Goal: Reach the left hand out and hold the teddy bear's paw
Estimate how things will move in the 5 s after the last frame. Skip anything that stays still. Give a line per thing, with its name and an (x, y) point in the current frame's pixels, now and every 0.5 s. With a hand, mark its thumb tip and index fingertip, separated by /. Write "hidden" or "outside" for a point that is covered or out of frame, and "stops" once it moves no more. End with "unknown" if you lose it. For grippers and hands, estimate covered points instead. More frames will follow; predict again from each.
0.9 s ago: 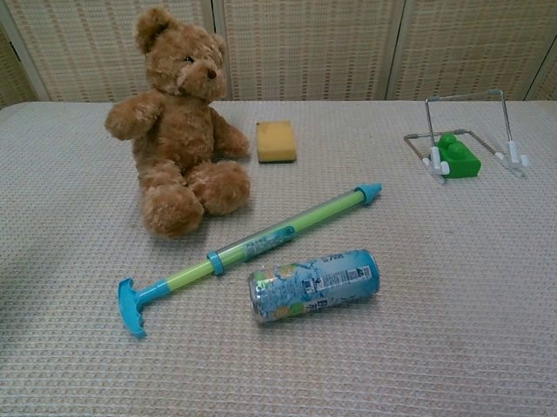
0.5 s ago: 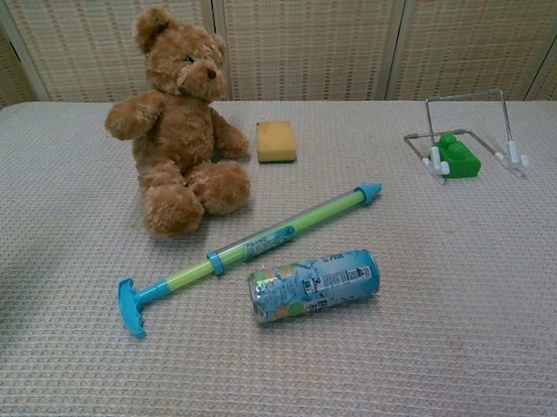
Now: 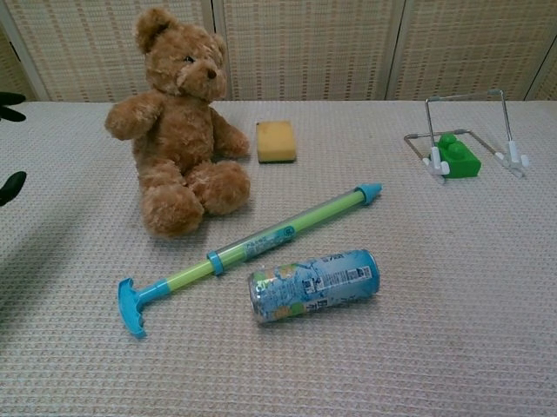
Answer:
left robot hand: (24, 174)/(25, 97) (97, 167)/(94, 109) (122, 155)/(108, 106) (144, 131)/(127, 89) (144, 135)/(126, 93) (137, 131)/(123, 92) (135, 125)/(129, 93) (136, 125)/(131, 93) (138, 123)/(132, 91) (140, 118)/(134, 85) (140, 121)/(135, 86)

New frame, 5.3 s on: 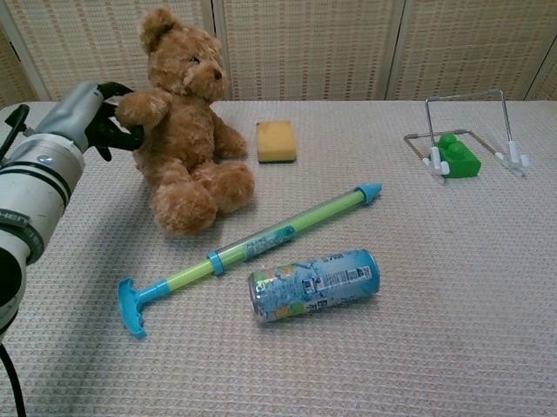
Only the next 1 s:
left robot hand: (139, 128)/(135, 92) (134, 142)/(128, 102) (85, 147)/(92, 76)

